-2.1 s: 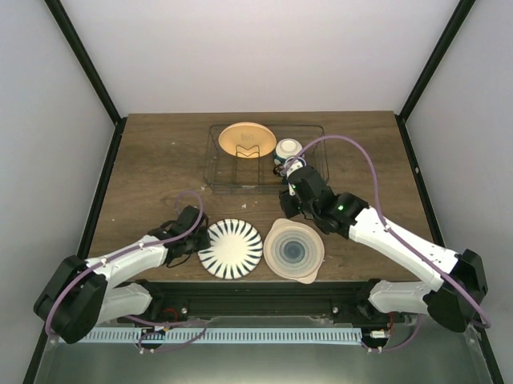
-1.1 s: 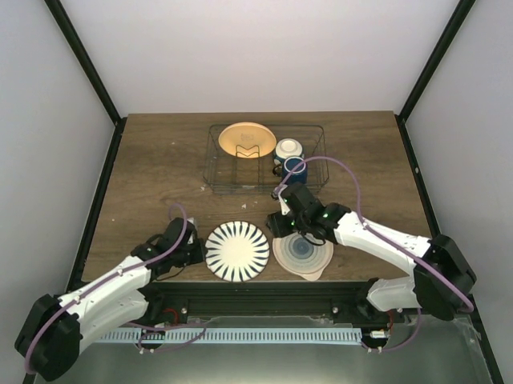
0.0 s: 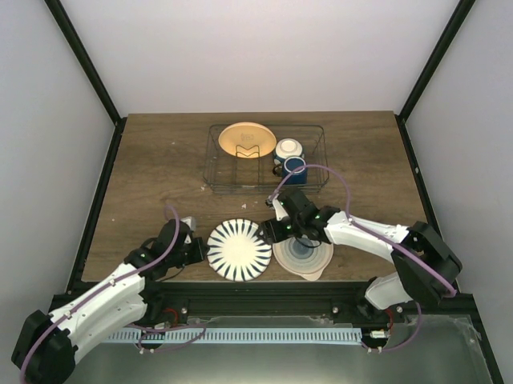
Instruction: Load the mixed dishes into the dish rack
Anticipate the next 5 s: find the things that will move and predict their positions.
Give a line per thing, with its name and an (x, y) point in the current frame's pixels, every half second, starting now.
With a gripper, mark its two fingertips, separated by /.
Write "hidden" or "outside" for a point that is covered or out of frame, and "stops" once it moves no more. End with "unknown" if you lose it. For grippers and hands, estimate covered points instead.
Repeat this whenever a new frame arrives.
white plate with blue stripes: (240, 250) (242, 245) (244, 241) (242, 242) (245, 241) (249, 227) (246, 195) (243, 163) (245, 156) stops
robot's left gripper: (209, 248)/(209, 248) (210, 242)/(210, 242) (213, 240)/(214, 240) (210, 244)/(210, 244) (211, 237)/(221, 234) (202, 238)/(223, 234) (191, 243)/(217, 238) (193, 241)/(219, 237) (197, 241)/(222, 238) (200, 236)/(225, 233) (202, 234)/(227, 231)
robot's right gripper: (257, 235)/(273, 229) (264, 233)/(279, 229) (257, 235)/(269, 231) (257, 233)/(258, 233) (261, 236)/(262, 236) (262, 217)/(264, 215) (270, 171)/(272, 169) (263, 156)/(264, 153) (260, 158)/(260, 155) (258, 151)/(258, 148) (257, 152)/(257, 150)

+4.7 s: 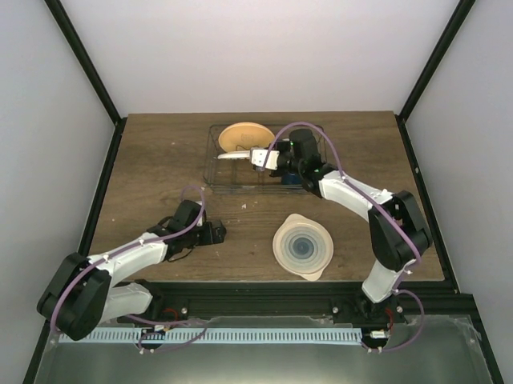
robot's left gripper: (201, 235)/(226, 232) (203, 233)/(228, 231) (204, 233)/(228, 230) (205, 233)/(230, 230) (209, 234)/(233, 232) (236, 232)/(260, 237) (252, 238)/(277, 246) (261, 239)/(285, 248) (269, 240)/(279, 243) (279, 241)/(280, 242) (258, 245)/(259, 245)
robot's right gripper: (257, 153)/(258, 150) (255, 152)/(255, 149) (254, 155)/(255, 149) (252, 154)/(256, 140) (247, 171)/(252, 154) (269, 160)/(288, 148) (314, 164)/(335, 162) (322, 170)/(344, 170) (326, 171)/(348, 171) (327, 173)/(349, 173) (323, 174)/(345, 174)

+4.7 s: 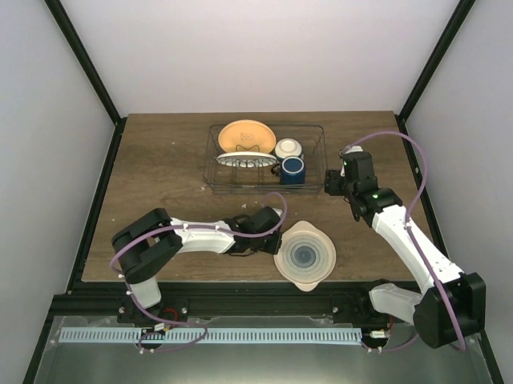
beige two-handled dish with blue centre: (305, 256) (285, 243) (266, 230) (254, 222) (252, 221) (252, 215) (254, 198) (266, 185) (253, 181) (246, 174) (249, 174)
robot's left gripper: (278, 244)/(279, 244) (244, 233)/(245, 233) (226, 214)/(227, 214) (226, 211)/(226, 212) (225, 209)/(225, 209) (222, 211)/(225, 212) (208, 207)/(234, 210) (199, 220)/(226, 224) (198, 224)/(225, 227) stops
robot's right gripper: (328, 175)/(350, 175) (314, 176)/(335, 175) (290, 190)/(306, 186) (276, 215)/(289, 211) (260, 223)/(267, 219) (261, 221)/(263, 220) (263, 208)/(267, 206) (275, 182)/(279, 179) (258, 179)/(261, 173) (258, 173)/(259, 167) (253, 173)/(254, 168)

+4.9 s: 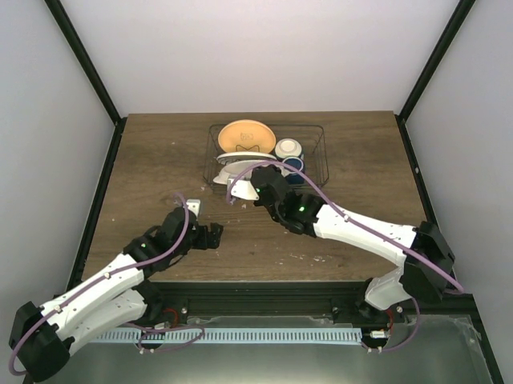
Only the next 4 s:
robot's left gripper: (196, 226)/(223, 229) (195, 226)/(222, 228) (195, 226)/(222, 228) (195, 225)/(222, 227) (196, 224)/(223, 227) (197, 225)/(223, 228) (197, 222)/(224, 224) (173, 187)/(199, 180) (158, 182)/(181, 171)
robot's right gripper: (255, 173)/(255, 167) (252, 179)/(252, 173) (251, 176)/(252, 170) (247, 175)/(248, 169) (251, 173)/(252, 167) (253, 171)/(255, 157) (261, 167)/(270, 144) (343, 124)/(375, 120) (355, 155)/(381, 164)

